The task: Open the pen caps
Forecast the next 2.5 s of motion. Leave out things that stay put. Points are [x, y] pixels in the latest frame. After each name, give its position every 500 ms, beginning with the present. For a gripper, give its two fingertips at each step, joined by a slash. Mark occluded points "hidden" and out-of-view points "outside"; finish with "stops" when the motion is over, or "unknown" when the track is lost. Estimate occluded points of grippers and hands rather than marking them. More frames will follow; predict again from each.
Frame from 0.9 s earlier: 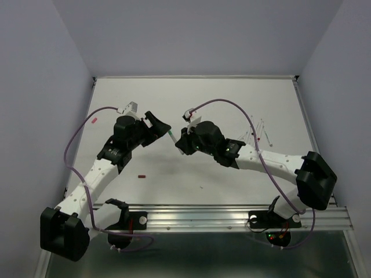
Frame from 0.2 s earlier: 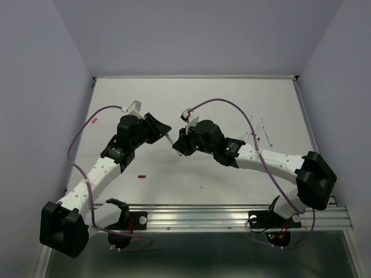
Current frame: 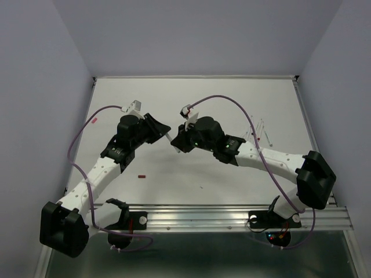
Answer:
white pen body: [172, 142] [172, 142] [171, 140] [175, 142] [197, 168] [224, 145]
robot's left gripper: [167, 129]/[170, 127] [167, 128]/[168, 128] [166, 126]/[168, 125] [169, 123]/[170, 122] [141, 102]/[142, 101] [153, 139]/[155, 138]
robot's right gripper: [172, 141]/[172, 140] [170, 144]/[171, 144] [166, 144]/[170, 140] [172, 143]/[173, 142] [195, 164]/[197, 163] [225, 143]/[227, 143]

